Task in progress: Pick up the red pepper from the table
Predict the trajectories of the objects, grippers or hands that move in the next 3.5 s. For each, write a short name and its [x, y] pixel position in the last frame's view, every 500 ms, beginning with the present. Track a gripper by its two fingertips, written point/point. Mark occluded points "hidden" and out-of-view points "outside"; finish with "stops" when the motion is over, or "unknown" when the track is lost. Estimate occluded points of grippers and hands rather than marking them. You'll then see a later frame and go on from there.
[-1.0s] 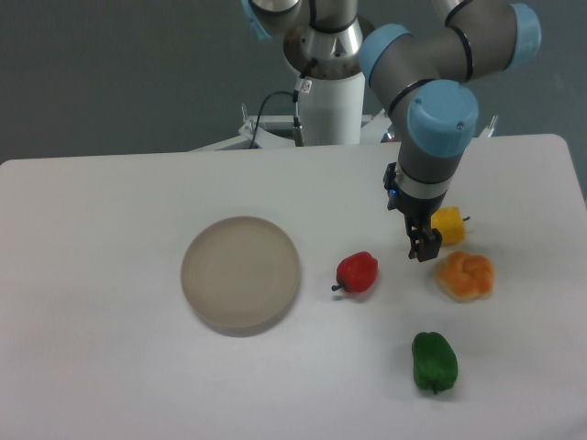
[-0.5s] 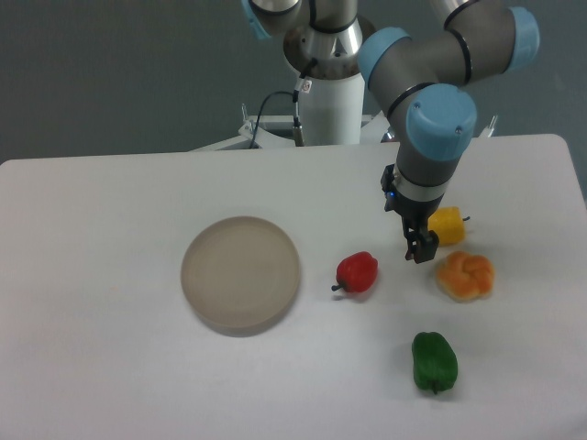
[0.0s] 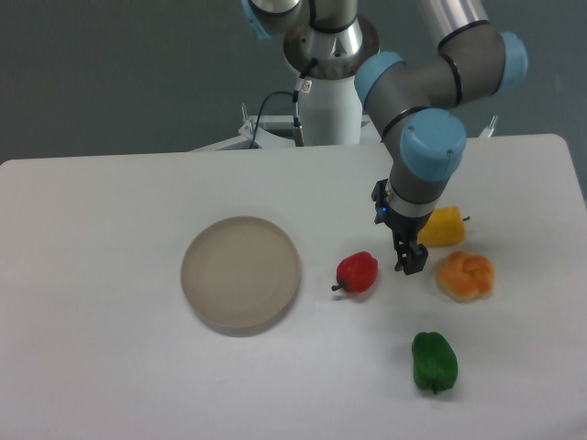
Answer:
red pepper: [357, 273] [357, 273] [355, 273] [353, 272] [358, 270] [380, 262] [402, 250] [418, 241]
gripper: [403, 266]/[384, 222] [388, 280]/[367, 238] [374, 283]/[352, 243] [365, 290]/[340, 252] [358, 283]/[348, 268] [387, 272]/[376, 260] [401, 265]/[389, 251] [430, 250]/[420, 235]

